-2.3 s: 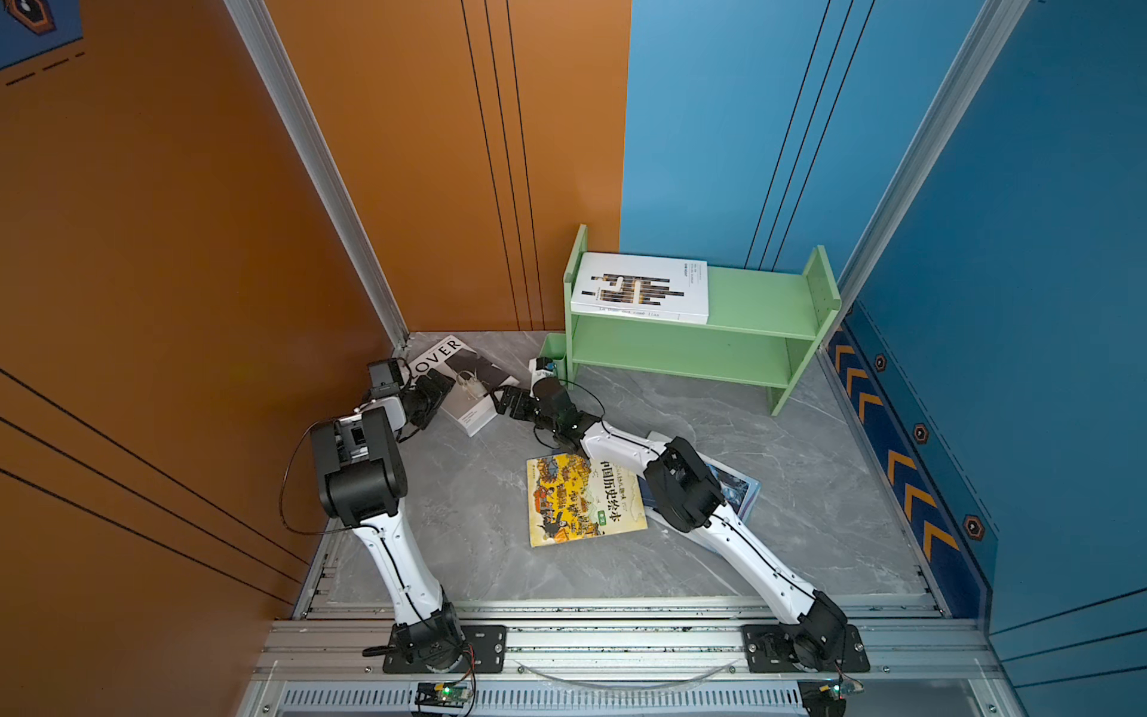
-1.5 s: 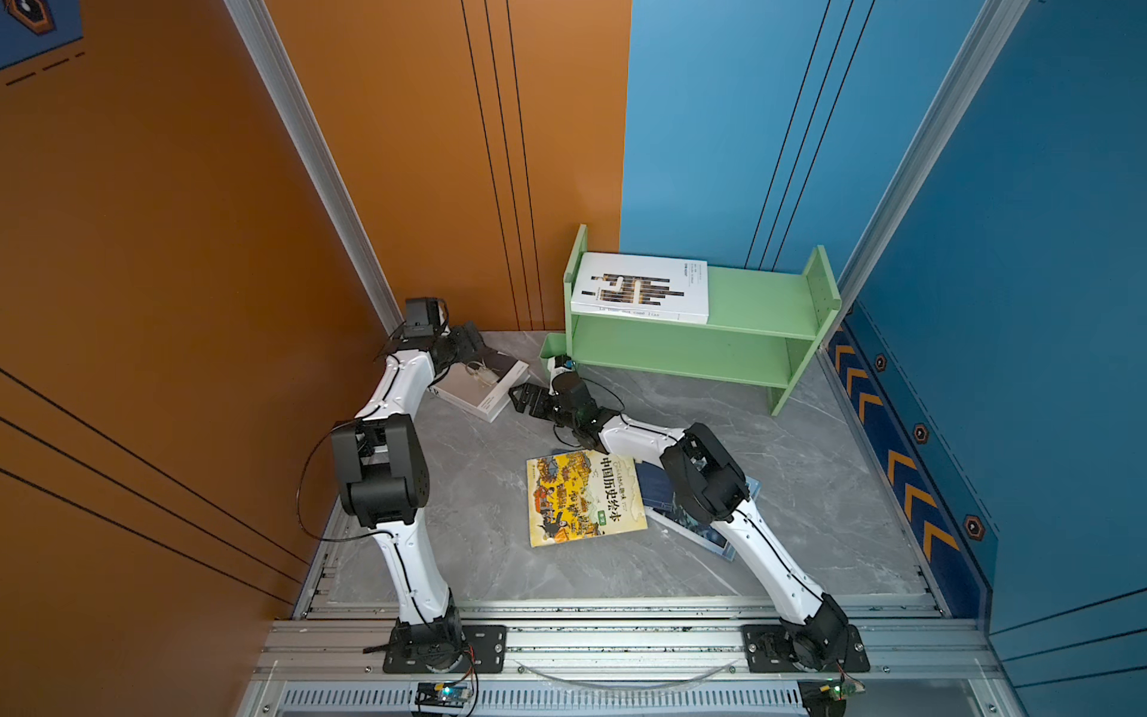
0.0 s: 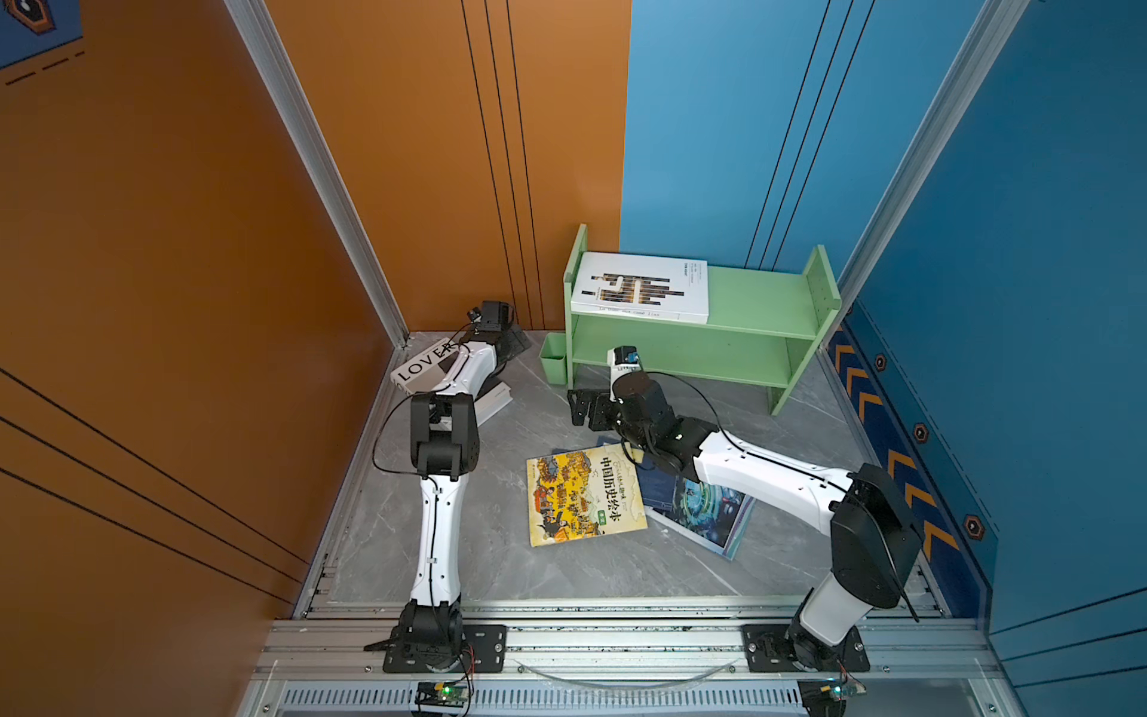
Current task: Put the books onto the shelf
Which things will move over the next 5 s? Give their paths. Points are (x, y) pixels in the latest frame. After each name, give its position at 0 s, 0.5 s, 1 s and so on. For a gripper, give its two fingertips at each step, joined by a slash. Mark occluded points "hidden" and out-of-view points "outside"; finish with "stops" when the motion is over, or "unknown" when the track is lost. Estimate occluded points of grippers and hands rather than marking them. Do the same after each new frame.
white LOVER book: (453, 380) (442, 390) (437, 394) (437, 394) (437, 394) (437, 394) (440, 394) (454, 395) (473, 396) (493, 397) (511, 408)
robot's left gripper: (489, 363)/(518, 342) (477, 374)/(510, 355) (404, 382)/(436, 357) (412, 383)/(443, 360) (452, 364)/(482, 349) (415, 375)/(446, 355) (399, 397)/(429, 374) (435, 389)/(462, 369) (482, 389)/(508, 371) (473, 394)/(494, 370) (471, 396)/(488, 369)
robot's right gripper: (569, 394)/(611, 393) (563, 402)/(605, 400) (565, 404)/(607, 401) (555, 404)/(597, 402) (525, 411)/(563, 410) (517, 413)/(553, 414) (516, 414)/(551, 415) (513, 407)/(548, 412) (515, 404)/(546, 414) (507, 405)/(538, 414) (504, 417)/(539, 422)

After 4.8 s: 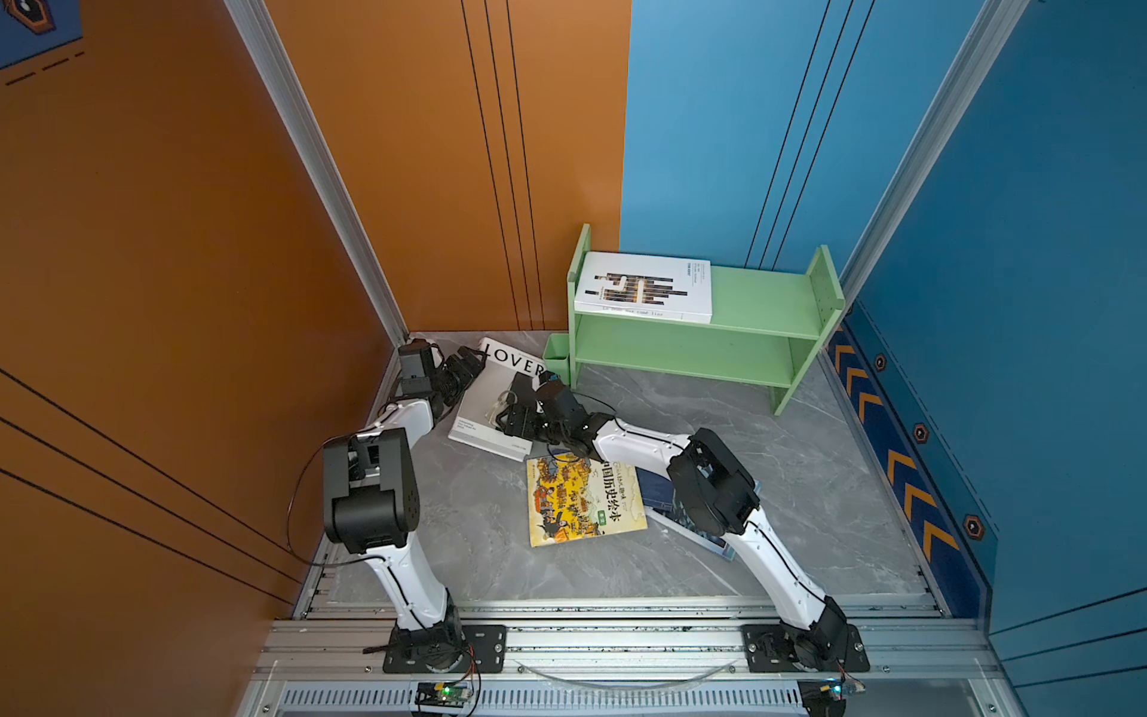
white LOVER book: (504, 398) (537, 426) (581, 461) (587, 466) (588, 465) (589, 459) (589, 452) (591, 448) (595, 448) (588, 422) (591, 340)
robot's left gripper: (469, 380)/(488, 356) (489, 416)/(508, 389) (545, 479)/(572, 454) (539, 488)/(566, 462) (550, 475)/(573, 449) (559, 457)/(569, 431) (574, 448)/(576, 424) (584, 463)/(589, 441) (590, 458)/(595, 447) (583, 440)/(591, 430) (573, 367)/(581, 361)
robot's right gripper: (496, 419)/(529, 425) (522, 413)/(559, 417) (577, 441)/(617, 445) (600, 441)/(638, 445) (593, 450)/(623, 453) (602, 436)/(629, 442) (595, 432)/(623, 439) (600, 431)/(627, 438) (602, 428)/(631, 436) (620, 399)/(653, 409) (676, 353)/(706, 367)

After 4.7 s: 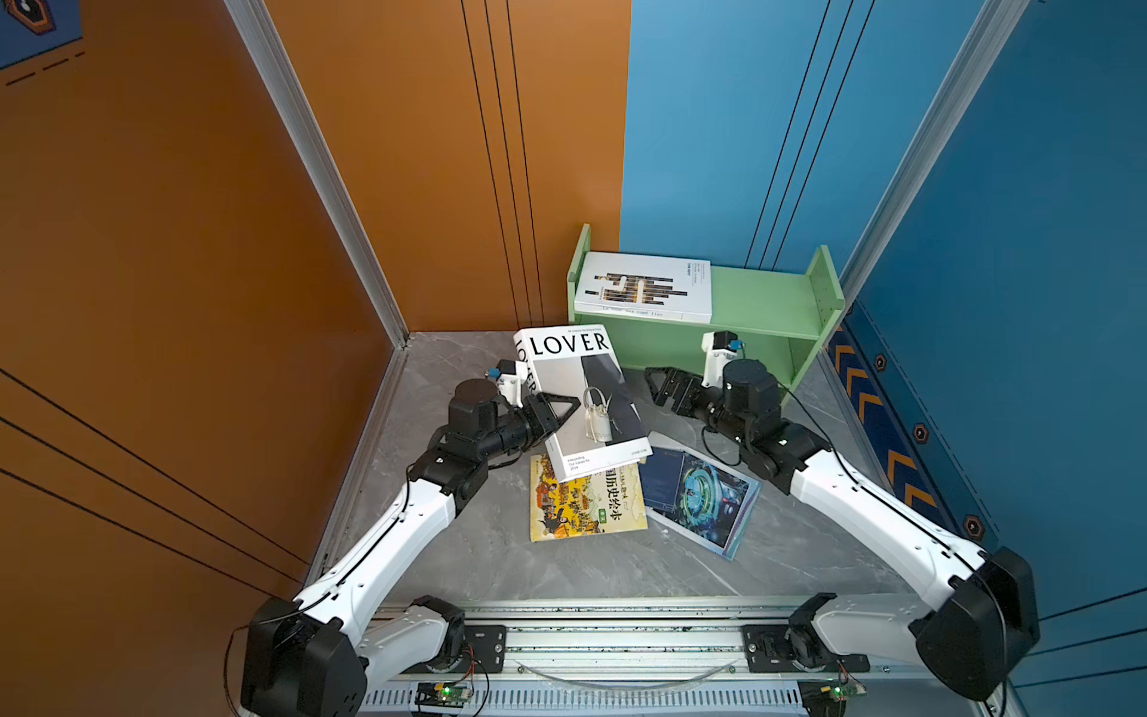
white LOVER book: (581, 400) (600, 287) (644, 260) (661, 243) (670, 247) (674, 251) (724, 254) (742, 275) (735, 277) (728, 280) (679, 267)
robot's left gripper: (571, 411)/(579, 403) (594, 306)/(601, 301) (641, 277)/(645, 269) (652, 262)/(653, 254) (664, 269)/(665, 260) (660, 270)/(663, 254) (587, 266)/(592, 245) (609, 276)/(615, 259) (655, 283)/(660, 269) (657, 276)/(659, 266) (617, 255)/(619, 245)
robot's right gripper: (646, 372)/(681, 381) (686, 352)/(704, 368) (676, 339)/(681, 355) (674, 317)/(676, 334) (670, 310)/(669, 321) (672, 311)/(671, 319) (732, 319)/(730, 327) (750, 345)/(749, 352) (746, 349)/(744, 356) (742, 341)/(740, 352) (758, 311)/(768, 337)

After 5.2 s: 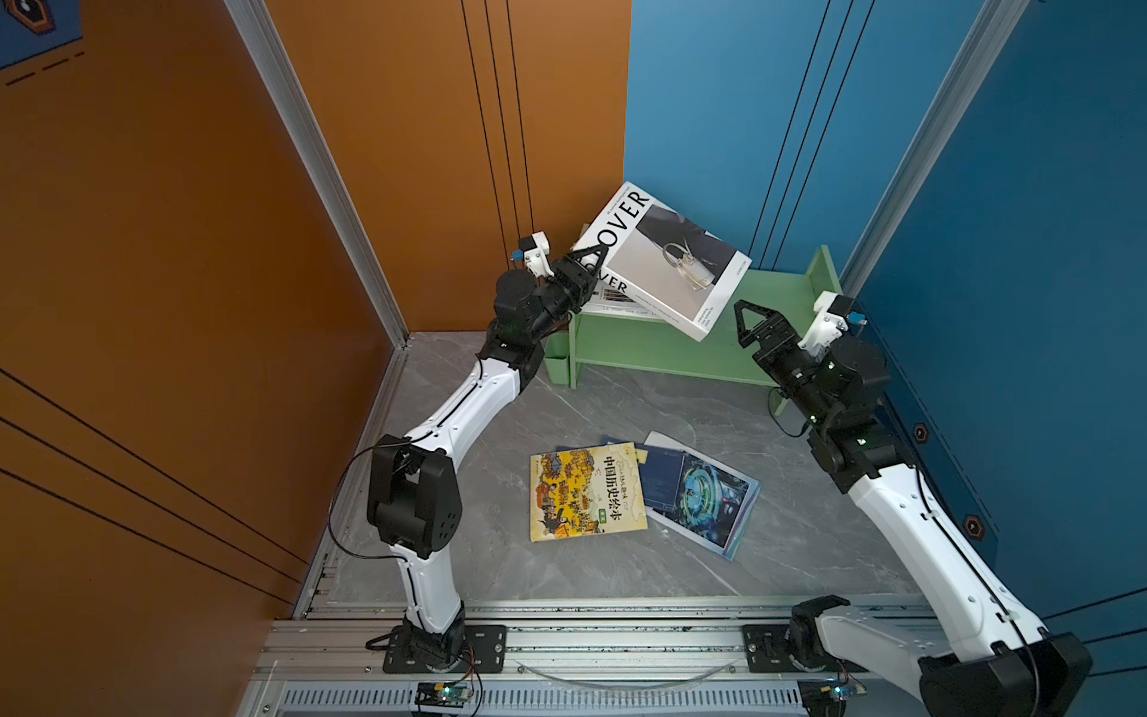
robot's left gripper: (605, 258)/(607, 248) (612, 276)/(615, 265) (606, 271)/(609, 260) (606, 269)/(609, 258) (608, 272)/(610, 260) (606, 277)/(607, 265) (604, 278)/(605, 266) (600, 283)/(602, 261) (591, 286)/(596, 253) (568, 277)/(579, 242) (531, 254)/(549, 221)
robot's right gripper: (738, 304)/(760, 328) (706, 283)/(737, 302) (707, 269)/(737, 288) (700, 267)/(728, 286) (700, 261)/(728, 280) (697, 266)/(724, 284) (693, 268)/(717, 285) (690, 274)/(713, 290) stops

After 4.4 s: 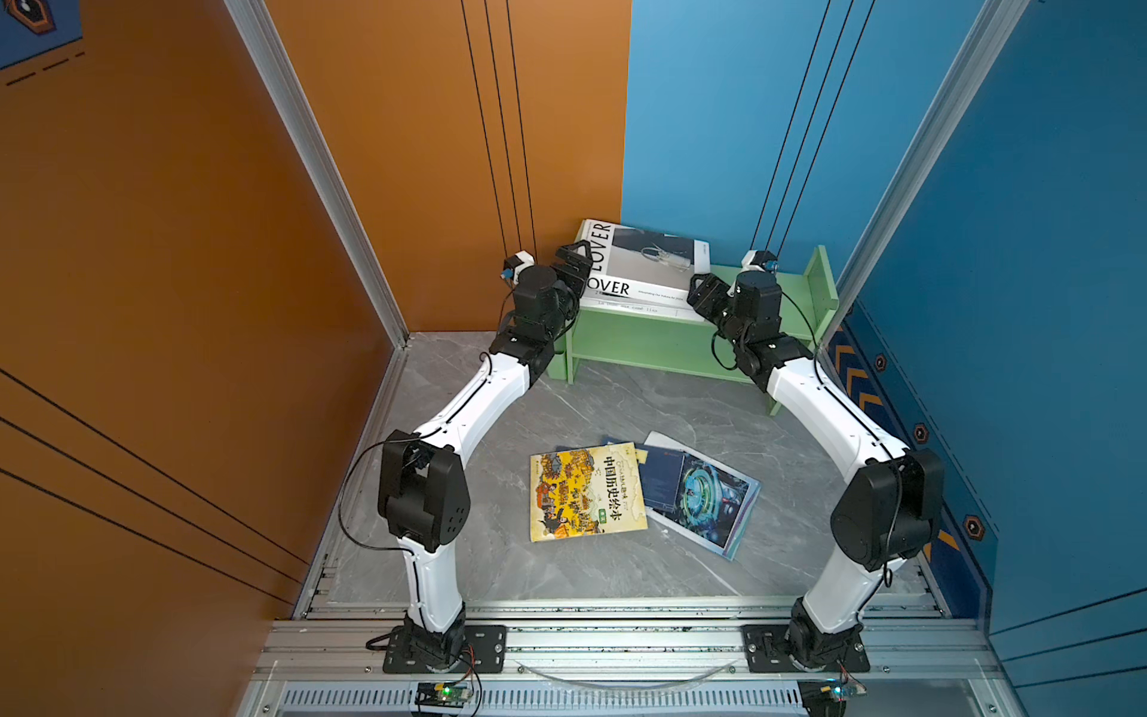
yellow illustrated book: (586, 491) (586, 491) (586, 491) (586, 491) (586, 491) (586, 491) (586, 491) (586, 491) (584, 489) (513, 489) (513, 489)
dark blue book: (634, 475) (634, 475) (634, 475) (634, 475) (634, 475) (634, 475) (634, 475) (634, 475) (631, 471) (554, 455) (552, 455)
robot's left gripper: (575, 277)/(584, 242) (528, 259)/(543, 224) (542, 284)/(570, 262) (515, 329)/(550, 314) (532, 461)/(570, 448) (529, 507)/(568, 493) (643, 487)/(684, 505) (713, 502)/(750, 531) (682, 486)/(721, 505) (607, 456)/(646, 463) (611, 490)/(652, 490)
robot's right gripper: (695, 278)/(718, 293) (693, 280)/(716, 296) (675, 272)/(709, 288) (707, 276)/(747, 288) (663, 419)/(701, 426) (668, 493)/(703, 503) (747, 488)/(779, 521) (771, 477)/(802, 516) (754, 473)/(788, 507) (728, 465)/(768, 489) (709, 441)/(751, 456)

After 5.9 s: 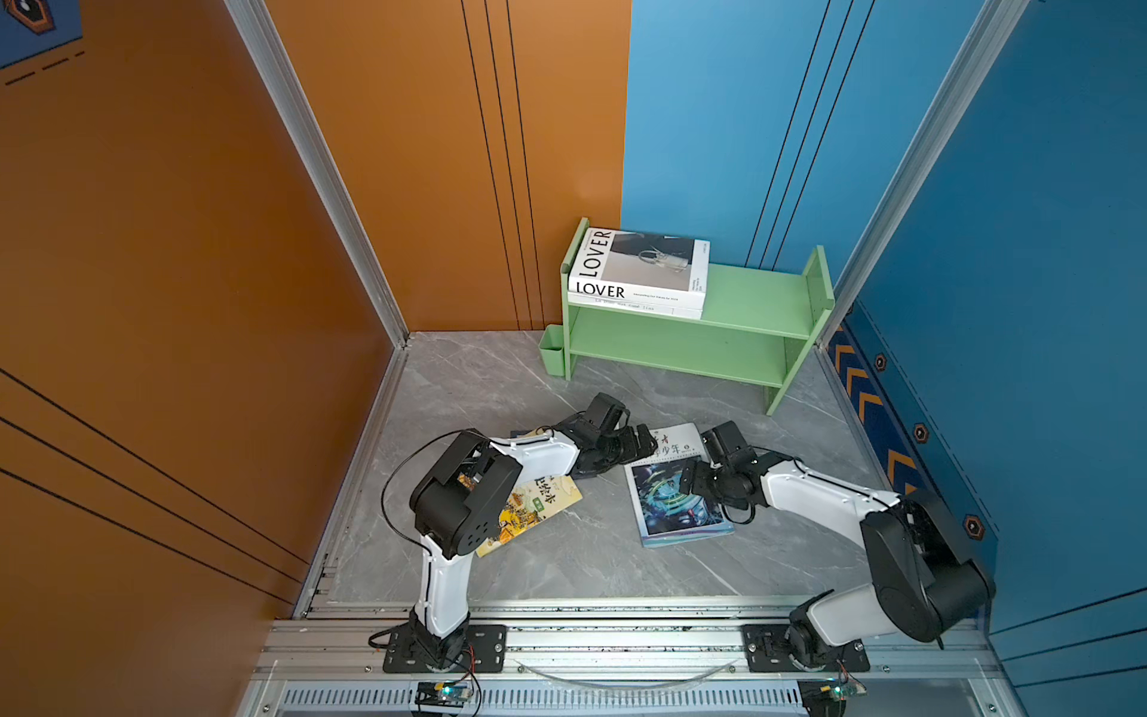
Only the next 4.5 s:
magazine with blue swirl cover: (672, 484) (670, 483) (669, 481) (668, 479) (663, 479) (660, 473) (634, 409) (624, 358) (634, 346) (629, 375)
robot's left gripper: (622, 459)/(657, 446) (608, 476)/(644, 464) (629, 480)/(661, 467) (635, 468)/(652, 454) (635, 481)/(646, 472) (638, 473)/(639, 472) (617, 409)/(618, 408) (608, 362)/(608, 361) (618, 339)/(617, 339) (614, 382)/(614, 381)
robot's right gripper: (681, 482)/(720, 493) (690, 477)/(729, 490) (678, 477)/(714, 483) (671, 473)/(705, 480) (666, 468)/(699, 477) (677, 457)/(711, 474) (694, 435)/(712, 461) (683, 436)/(700, 460) (676, 425)/(692, 449) (661, 399)/(675, 424)

